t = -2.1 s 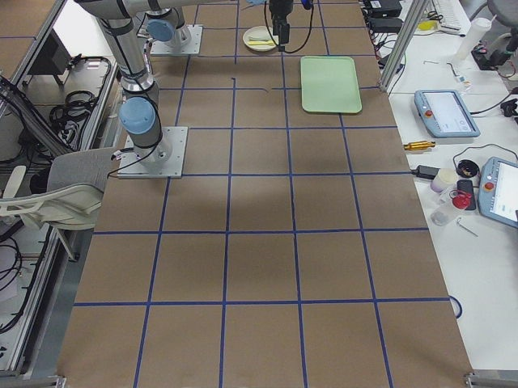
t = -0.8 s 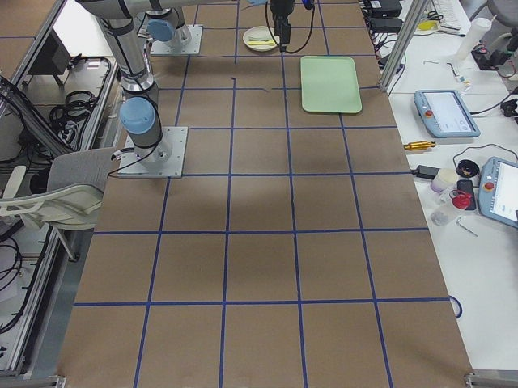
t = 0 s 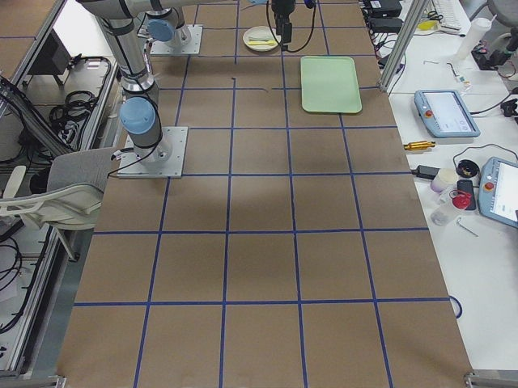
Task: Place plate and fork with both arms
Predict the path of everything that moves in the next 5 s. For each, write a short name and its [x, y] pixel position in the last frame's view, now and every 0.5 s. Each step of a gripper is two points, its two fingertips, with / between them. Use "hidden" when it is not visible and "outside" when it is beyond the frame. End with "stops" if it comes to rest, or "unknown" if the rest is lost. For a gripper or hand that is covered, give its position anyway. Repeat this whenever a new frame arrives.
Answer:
white round plate: [261, 38] [261, 38] [261, 38] [260, 38] [260, 37] [272, 38] [291, 40] [310, 43] [318, 55] [326, 66] [331, 74]
yellow plastic fork: [261, 43] [261, 43] [261, 43] [261, 42] [260, 42] [271, 42] [290, 44] [307, 47] [316, 59] [324, 70] [329, 78]
robot's left gripper: outside outside [268, 4]/[270, 13] [258, 19]/[260, 27] [257, 25]/[258, 30] [260, 28]/[260, 28] [279, 26]/[279, 27] [306, 36]/[306, 36] [322, 54]/[323, 54] [325, 61]/[326, 62] [315, 39]/[319, 45]

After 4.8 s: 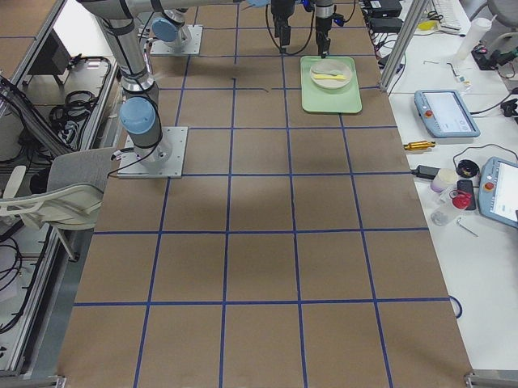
robot's left gripper: [321, 52]/[324, 55] [300, 12]/[306, 22] outside outside stops
robot's right gripper: [278, 38]/[283, 53] [278, 38]/[283, 53] [278, 38]/[283, 53] [290, 40]/[293, 54] [310, 51]/[314, 64] [319, 66]/[322, 78] [320, 71]/[322, 80] [323, 73]/[324, 81] [323, 75]/[324, 81] stops

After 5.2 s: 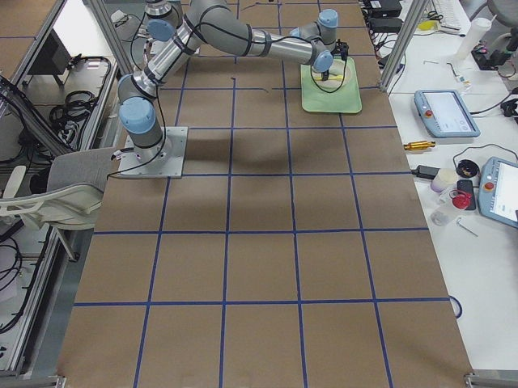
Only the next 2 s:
yellow plastic fork: [329, 78] [329, 86] [329, 95] [329, 101] [329, 101]
robot's right gripper: [324, 77]/[324, 81] [328, 70]/[329, 74] [328, 90]/[328, 94] [323, 96]/[324, 101] [317, 72]/[319, 86]

